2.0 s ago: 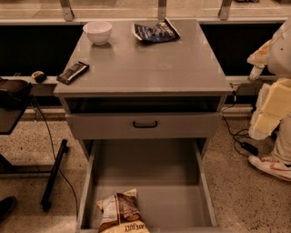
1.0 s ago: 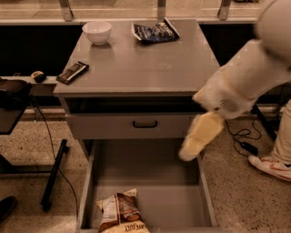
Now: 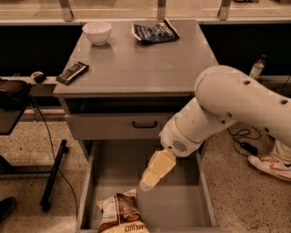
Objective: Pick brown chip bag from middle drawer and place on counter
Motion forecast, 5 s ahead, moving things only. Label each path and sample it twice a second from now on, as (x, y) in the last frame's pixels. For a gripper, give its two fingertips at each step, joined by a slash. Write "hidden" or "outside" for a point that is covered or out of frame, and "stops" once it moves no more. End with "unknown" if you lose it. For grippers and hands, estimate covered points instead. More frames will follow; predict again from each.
brown chip bag: (122, 215) (122, 215) (122, 215) (122, 215) (122, 215) (122, 215) (123, 215) (130, 208) (141, 194) (165, 166) (196, 142)
robot gripper with yellow fingers: (144, 187)/(161, 136) (142, 191)/(161, 156) (140, 198)/(160, 172) (136, 207)/(158, 187) (128, 219)/(154, 205) (129, 228)/(151, 221) (132, 230)/(144, 228) (136, 214)/(137, 212) (145, 195)/(145, 192) (172, 168)/(172, 165) (205, 144)/(205, 140)

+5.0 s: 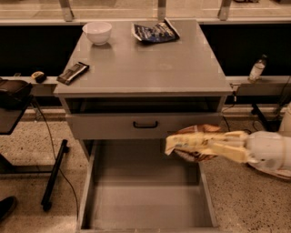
brown chip bag: (196, 142) (206, 127) (213, 111) (224, 79) (227, 42) (213, 15) (202, 5) (180, 22) (169, 40) (157, 58) (153, 63)
robot gripper with yellow fingers: (205, 144)/(205, 140) (218, 129)/(218, 124) (226, 113)/(227, 107) (243, 79)/(243, 74) (249, 38)/(249, 34) (222, 0)/(224, 0) (207, 0)/(209, 0) (180, 14)/(182, 10) (167, 42)/(170, 36) (155, 70)/(158, 63) (162, 86)/(169, 60)

